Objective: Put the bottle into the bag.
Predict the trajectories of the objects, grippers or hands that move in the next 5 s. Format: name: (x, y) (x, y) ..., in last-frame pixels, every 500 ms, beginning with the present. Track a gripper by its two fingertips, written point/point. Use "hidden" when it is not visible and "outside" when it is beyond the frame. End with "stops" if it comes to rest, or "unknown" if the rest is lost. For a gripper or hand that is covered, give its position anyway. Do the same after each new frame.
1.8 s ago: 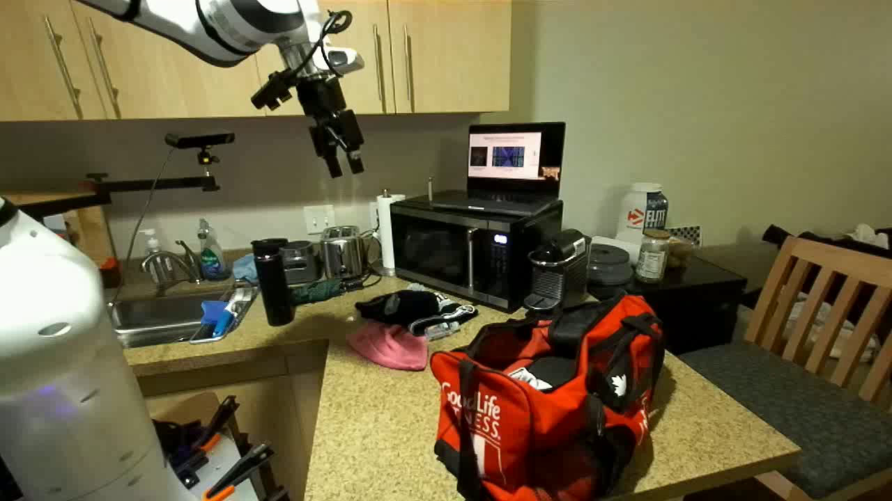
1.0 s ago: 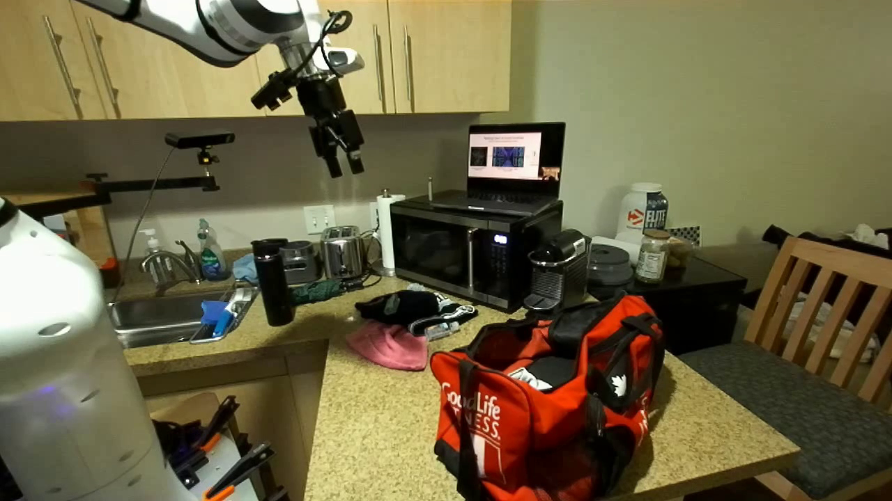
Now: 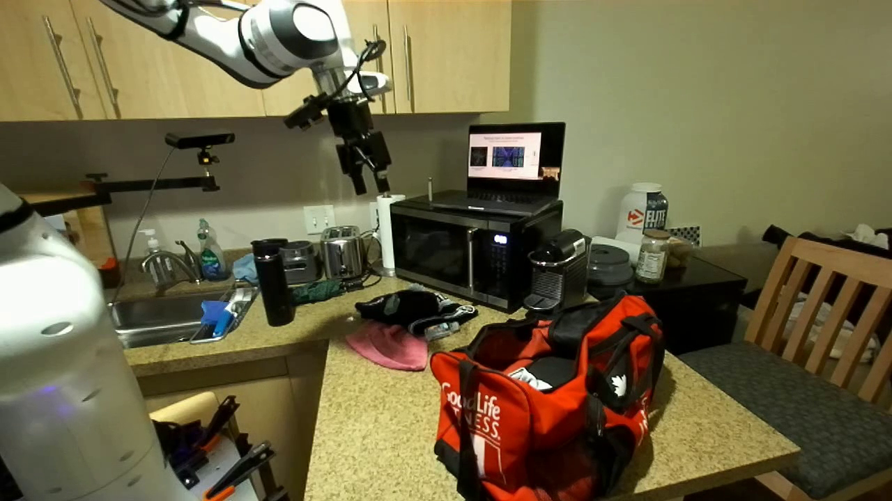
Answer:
gripper: (383, 191)/(363, 193) (409, 210)/(388, 209) (425, 219)/(404, 217) (436, 229)/(413, 228) (440, 249)/(417, 246) (445, 264)/(422, 259) (445, 273)/(423, 268) (446, 285)/(424, 280) stops

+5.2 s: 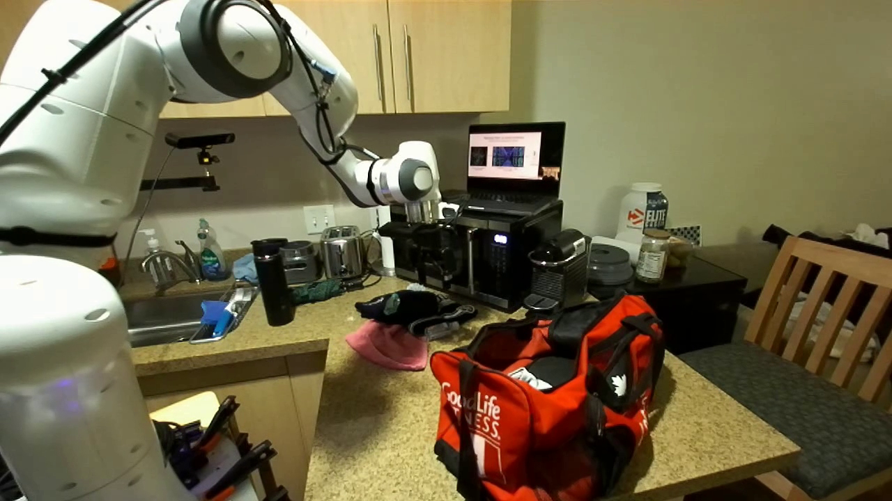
gripper: (446, 289)/(425, 284) (456, 308)/(434, 301) (463, 317)/(445, 307) (466, 320)/(449, 309) (460, 325)/(445, 312) (456, 325)/(442, 312) (455, 332)/(441, 319) (456, 334)/(442, 320) stops

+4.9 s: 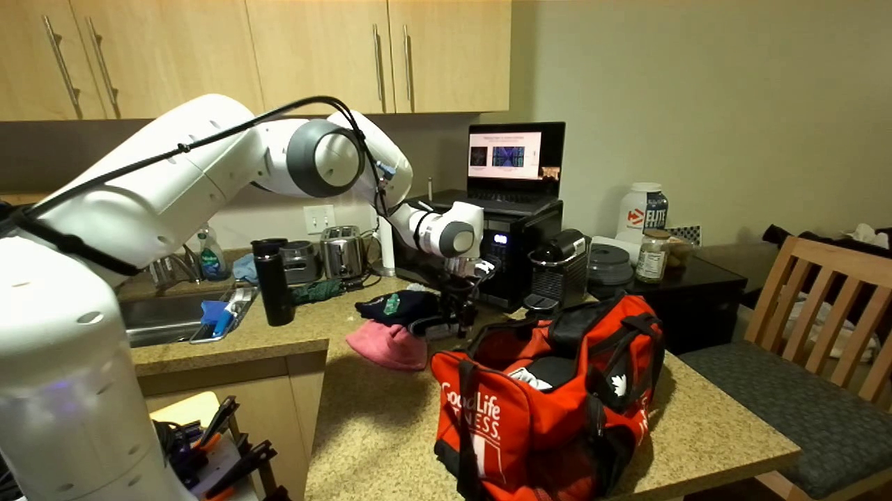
small clear bottle: (445, 330) (445, 331) (446, 331) (445, 331) (445, 332) (445, 332) (445, 333) (449, 331) (466, 321) (481, 311) (492, 302)
gripper: (461, 338)/(447, 325) (464, 339)/(450, 326) (462, 339)/(449, 325) (456, 337)/(447, 325) (456, 339)/(450, 326) (454, 344)/(450, 334) (452, 340)/(450, 335) (455, 340)/(453, 335) (475, 328)/(472, 324) (491, 317)/(488, 313) (503, 308)/(500, 303)

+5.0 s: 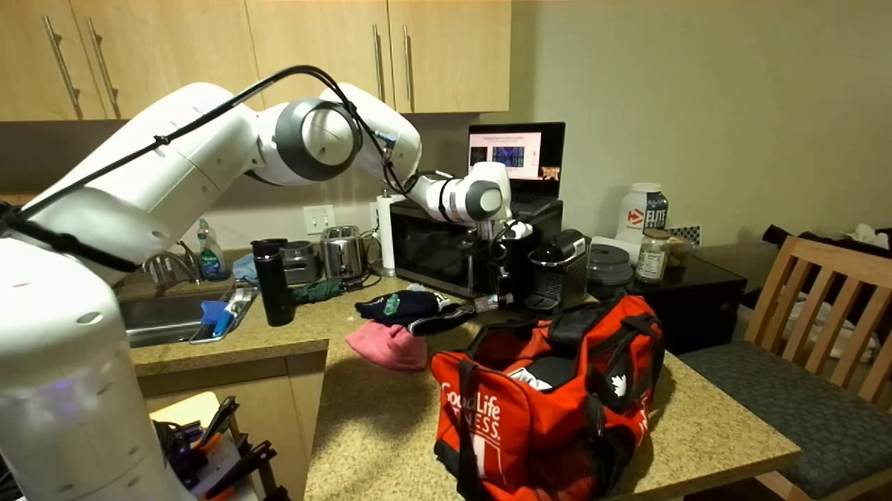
small clear bottle: (492, 302) (512, 284) (535, 287) (558, 292) (560, 323) (552, 380) stops
gripper: (503, 308)/(500, 303) (523, 290)/(520, 286) (551, 284)/(547, 282) (574, 295)/(570, 294) (579, 305)/(573, 304) (573, 303)/(562, 302) (520, 295)/(509, 288) (486, 280)/(468, 271) (457, 277)/(434, 270) (430, 280)/(406, 272) (416, 280)/(391, 274)

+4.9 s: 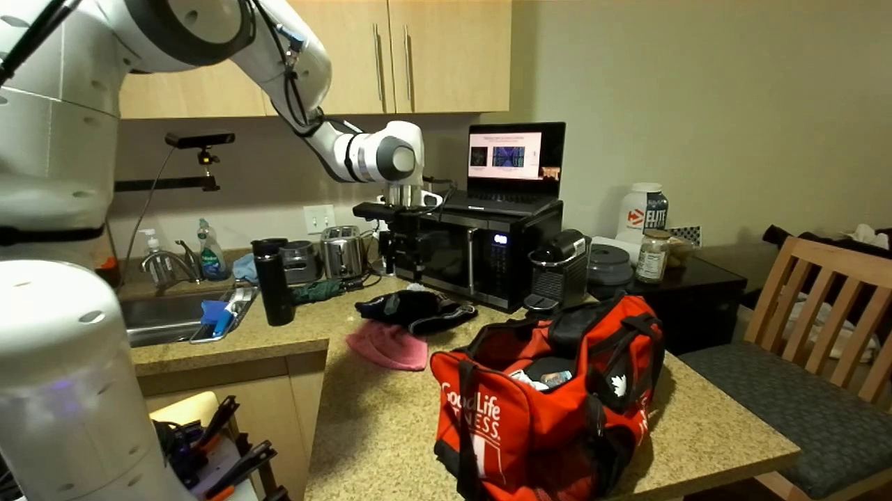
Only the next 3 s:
gripper: (417, 280)/(392, 274) (415, 283)/(392, 277) (419, 280)/(396, 272) (417, 263)/(394, 255) (414, 254)/(391, 247) stops

